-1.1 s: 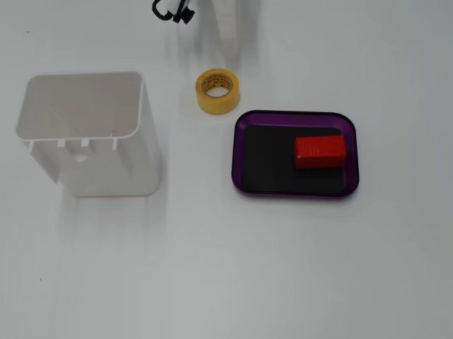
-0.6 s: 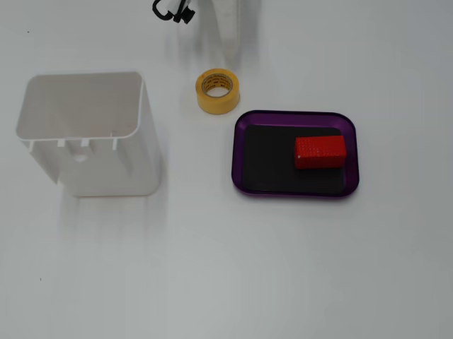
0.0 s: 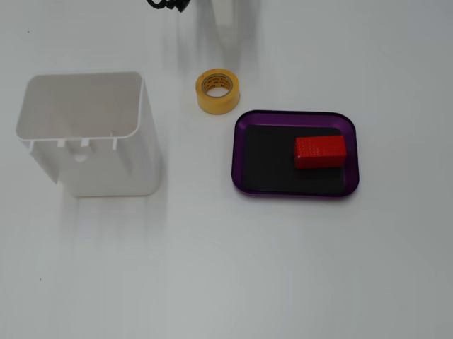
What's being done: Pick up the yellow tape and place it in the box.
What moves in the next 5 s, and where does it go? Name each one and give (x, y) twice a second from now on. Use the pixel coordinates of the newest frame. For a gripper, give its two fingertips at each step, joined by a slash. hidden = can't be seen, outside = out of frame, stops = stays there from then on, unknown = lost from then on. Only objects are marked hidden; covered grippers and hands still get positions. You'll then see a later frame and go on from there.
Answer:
yellow tape roll: (218, 91) (218, 91) (218, 91) (218, 90) (219, 85) (220, 81) (220, 81) (233, 89) (250, 99) (266, 110) (271, 121)
white robot gripper: (228, 46)/(228, 44) (224, 39)/(226, 32) (226, 78)/(228, 63) (226, 88)/(228, 72) (220, 77)/(222, 65) (215, 68)/(218, 60) (217, 68)/(219, 62) (231, 78)/(232, 72) (248, 91)/(248, 85) (266, 104)/(264, 97) (271, 117)/(270, 106)

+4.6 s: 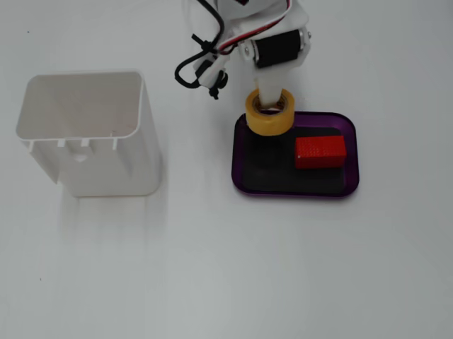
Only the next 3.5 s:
yellow tape roll: (270, 112) (272, 124) (274, 136) stops
white robot gripper: (269, 107)/(268, 100) (272, 120)/(270, 107) (275, 133)/(273, 114) (277, 41)/(273, 30) outside (234, 64)/(234, 60) (233, 64)/(233, 61) (232, 59)/(232, 56)

